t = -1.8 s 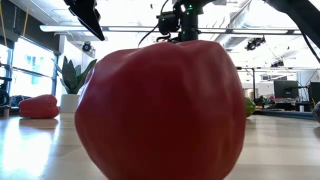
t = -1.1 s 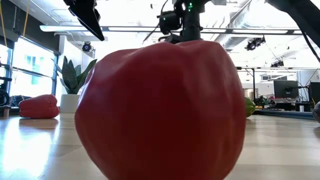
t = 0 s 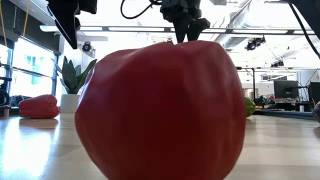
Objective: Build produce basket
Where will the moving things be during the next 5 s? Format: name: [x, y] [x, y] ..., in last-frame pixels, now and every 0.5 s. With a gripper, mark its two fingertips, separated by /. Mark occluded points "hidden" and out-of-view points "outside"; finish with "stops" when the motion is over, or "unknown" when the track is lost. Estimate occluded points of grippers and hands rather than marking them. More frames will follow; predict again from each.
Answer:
robot's left gripper: [76, 50]/[76, 44] [74, 49]/[79, 42] [74, 50]/[80, 42] [75, 49]/[82, 41] [76, 49]/[83, 41] [76, 49]/[83, 41] [76, 49]/[83, 41] [77, 49]/[83, 41] [80, 48]/[86, 40] [82, 48]/[88, 40] [84, 48]/[90, 42]
robot's right gripper: [181, 45]/[192, 49] [188, 22]/[193, 29] [203, 27]/[206, 31] [249, 35]/[256, 40] [289, 48]/[308, 52] outside outside outside outside outside [289, 84]/[301, 88]

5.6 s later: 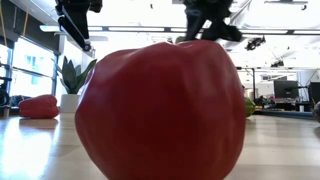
light green vegetable: [191, 44] [177, 38] hidden hidden hidden hidden hidden hidden hidden hidden hidden
robot's left gripper: [85, 48]/[89, 42] [84, 48]/[89, 42] [84, 48]/[89, 42] [84, 48]/[89, 42] [84, 48]/[90, 42] [84, 48]/[90, 42] [81, 48]/[88, 39] [71, 46]/[80, 36] [58, 42]/[68, 30] [39, 57]/[51, 51] [33, 77]/[40, 78]
robot's right gripper: [186, 51]/[195, 57] [171, 45]/[177, 49] [180, 60]/[183, 61] [183, 80]/[184, 79] [187, 86]/[188, 85] [191, 80]/[195, 78] [178, 62]/[182, 64] [179, 58]/[183, 61] [179, 51]/[182, 56] [179, 51]/[182, 56] [177, 50]/[180, 55]

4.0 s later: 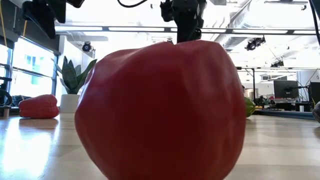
red bell pepper: [39, 107] [39, 107] [39, 107] [39, 107] [39, 107] [39, 107] [37, 107] [36, 107] [36, 107] [56, 93] [81, 78]
robot's left gripper: [58, 42]/[68, 30] [39, 57]/[51, 51] [33, 77]/[40, 78] [44, 84]/[49, 86] [51, 85]/[56, 87] [44, 95]/[49, 97] [41, 101]/[49, 102] [42, 103]/[48, 108] [42, 110]/[48, 115] [48, 108]/[52, 111] [85, 80]/[90, 78]
robot's right gripper: [179, 51]/[182, 56] [179, 51]/[182, 56] [177, 50]/[180, 55] [177, 50]/[180, 55] [177, 50]/[180, 55] [177, 50]/[180, 55] [176, 50]/[180, 55] [176, 50]/[180, 55] [175, 49]/[179, 55] [174, 49]/[178, 55] [171, 48]/[175, 54]

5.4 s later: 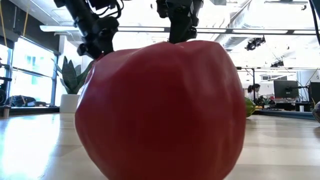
red bell pepper: [106, 64] [129, 53] [138, 55] hidden hidden hidden hidden hidden hidden hidden hidden
robot's left gripper: [107, 67]/[114, 63] [128, 54]/[134, 48] [137, 55]/[144, 50] [143, 66]/[149, 61] [146, 70]/[152, 64] [143, 70]/[151, 63] stops
robot's right gripper: [171, 48]/[175, 54] [163, 45]/[170, 52] [163, 45]/[170, 52] [163, 45]/[170, 52] [168, 49]/[175, 55] [175, 55]/[181, 59] [187, 55]/[193, 57] [204, 56]/[211, 59] [214, 60]/[222, 62] [225, 81]/[232, 83] [224, 91]/[231, 94]

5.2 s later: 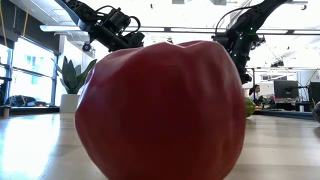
green ridged chayote: [242, 107] [242, 107] [246, 107] [250, 107] [247, 92] [233, 67] [210, 46] [193, 44] hidden hidden hidden
robot's left gripper: [142, 70]/[150, 63] [142, 70]/[150, 63] [142, 70]/[150, 63] [142, 70]/[150, 63] [142, 70]/[150, 63] [142, 70]/[150, 63] [142, 69]/[150, 61] [134, 62]/[144, 54] [124, 61]/[134, 53] [126, 59]/[136, 50] [119, 64]/[129, 55]
robot's right gripper: [223, 94]/[230, 97] [222, 98]/[229, 100] [224, 106]/[231, 109] [230, 110]/[234, 111] [233, 100]/[237, 100] [220, 65]/[224, 68] [200, 37]/[203, 43] [179, 38]/[181, 44] [168, 57]/[171, 62] [166, 64]/[170, 70] [163, 56]/[170, 65]

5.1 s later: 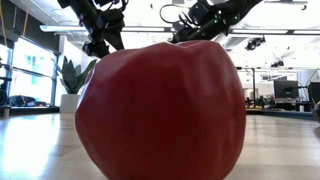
robot's left gripper: [116, 65]/[126, 57] [105, 65]/[111, 56] [92, 57]/[92, 43] [84, 54]/[78, 37] [82, 52]/[73, 35] [82, 52]/[72, 35] [82, 52]/[72, 35] [83, 53]/[73, 36] [86, 54]/[79, 38] stops
robot's right gripper: [163, 56]/[170, 65] [160, 43]/[169, 56] [158, 21]/[169, 43] [203, 41]/[221, 58] [274, 51]/[294, 58] [309, 56]/outside outside outside outside outside outside

